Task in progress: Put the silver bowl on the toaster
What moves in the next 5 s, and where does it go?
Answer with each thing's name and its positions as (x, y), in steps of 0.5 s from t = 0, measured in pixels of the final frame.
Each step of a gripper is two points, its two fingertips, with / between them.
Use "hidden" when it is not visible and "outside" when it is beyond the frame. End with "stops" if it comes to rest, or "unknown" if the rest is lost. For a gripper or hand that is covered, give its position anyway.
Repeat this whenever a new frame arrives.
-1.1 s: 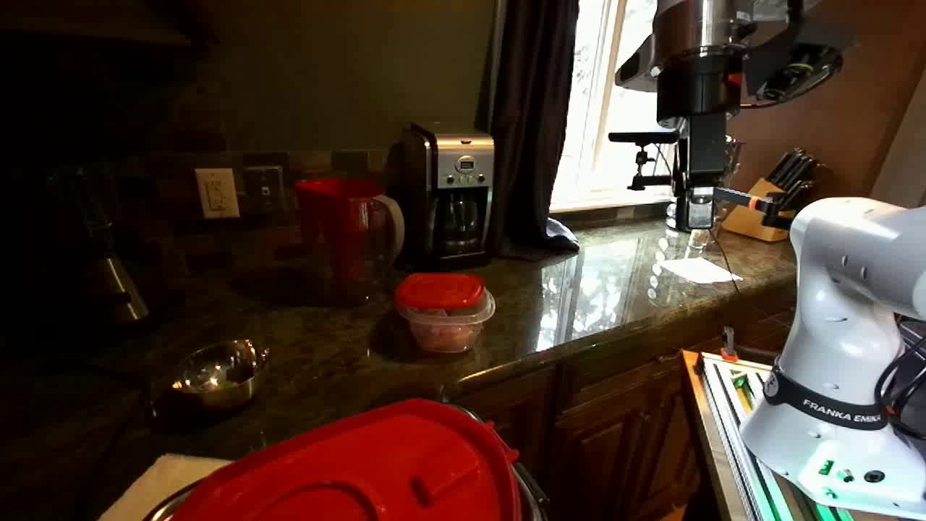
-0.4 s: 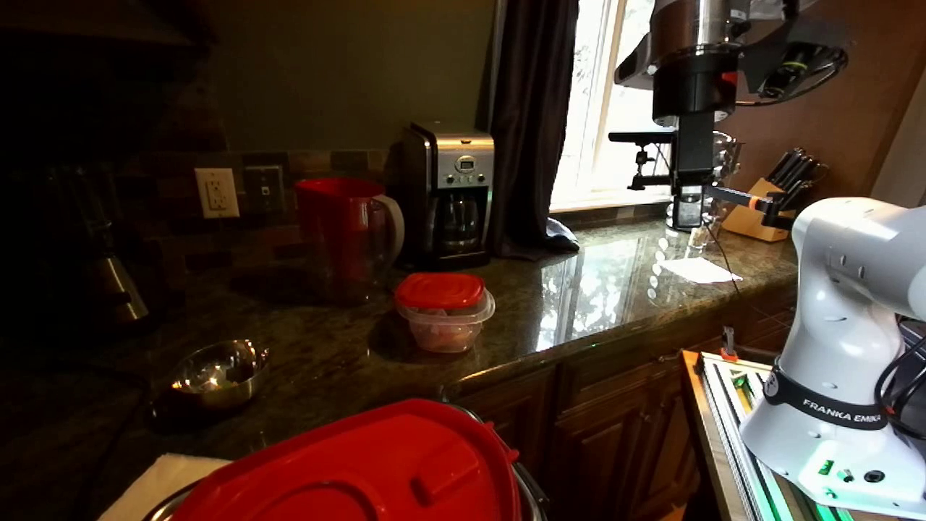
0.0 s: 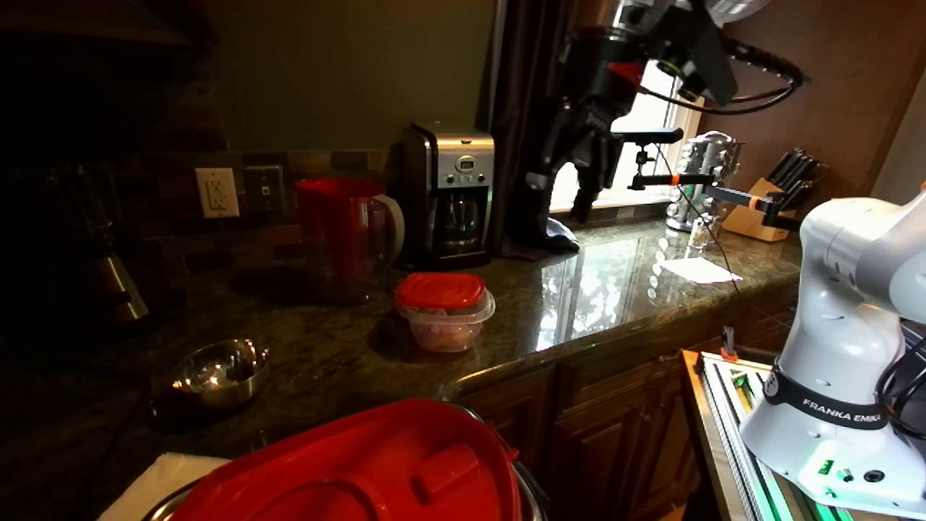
silver bowl: (218, 376) (218, 376) (218, 376) (218, 376) (218, 376) (218, 376) (218, 377) (216, 379) (209, 365) (234, 314) (280, 282)
gripper: (574, 223)/(534, 217) (497, 227)/(437, 222) (452, 241)/(383, 223) (386, 296)/(314, 285) (372, 312)/(301, 302) (331, 344)/(263, 335) (296, 368)/(239, 360) (283, 376)/(260, 373) (257, 367)/(255, 367) (285, 316)/(282, 316) (330, 285)/(328, 284)

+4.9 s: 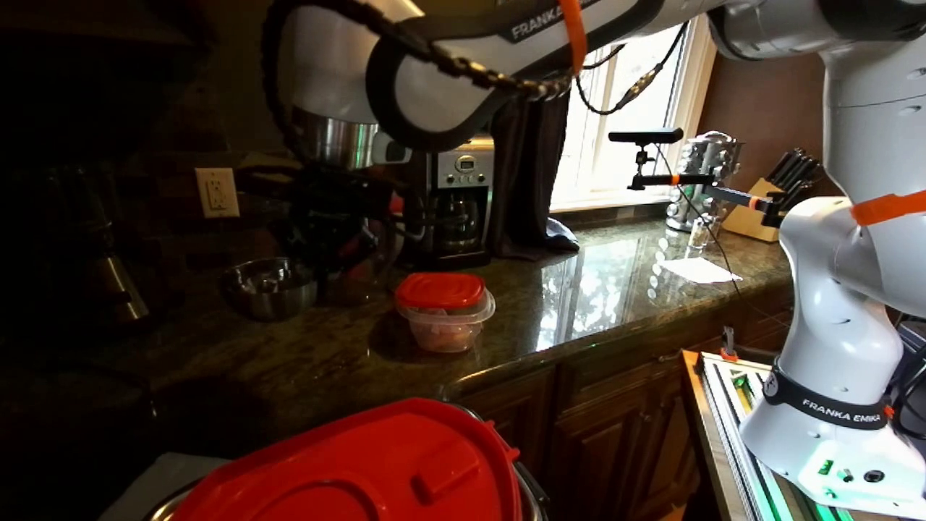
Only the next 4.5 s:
silver bowl: (271, 288) (340, 246) (350, 239) (353, 244) (364, 264) (381, 297) (395, 345) (358, 390) (322, 436) (298, 466)
gripper: (322, 290)/(320, 290) (391, 246)/(389, 246) (400, 244)/(397, 244) (414, 228)/(412, 228) (429, 256)/(426, 255) (446, 271)/(444, 271) (449, 300)/(447, 301) (436, 372)/(434, 374) (400, 409)/(397, 411) (390, 401)/(365, 418)

